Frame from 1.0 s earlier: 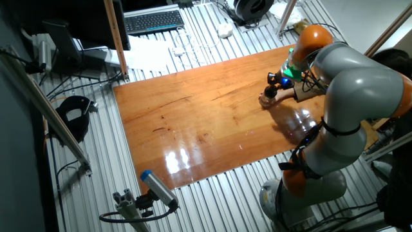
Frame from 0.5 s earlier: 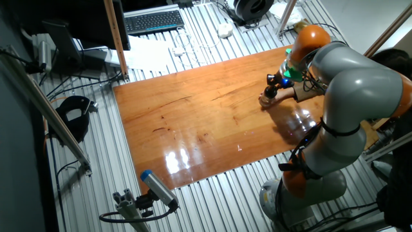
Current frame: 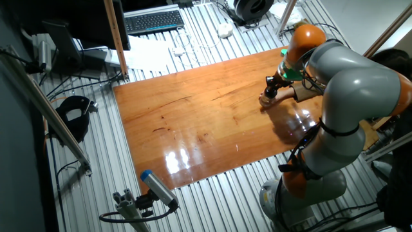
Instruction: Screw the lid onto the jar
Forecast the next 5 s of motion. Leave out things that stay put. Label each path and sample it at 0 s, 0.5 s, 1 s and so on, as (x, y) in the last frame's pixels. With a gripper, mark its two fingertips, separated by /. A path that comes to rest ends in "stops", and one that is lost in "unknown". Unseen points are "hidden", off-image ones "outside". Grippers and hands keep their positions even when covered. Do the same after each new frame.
gripper: (269, 88)/(274, 88) (269, 88)/(274, 88) (270, 87)/(275, 87) (270, 87)/(274, 87) (269, 87)/(274, 88) (269, 87)/(274, 88) (269, 87)/(274, 88) (267, 87)/(276, 88) (267, 85)/(277, 86) (264, 82)/(276, 83) (264, 77)/(271, 76)

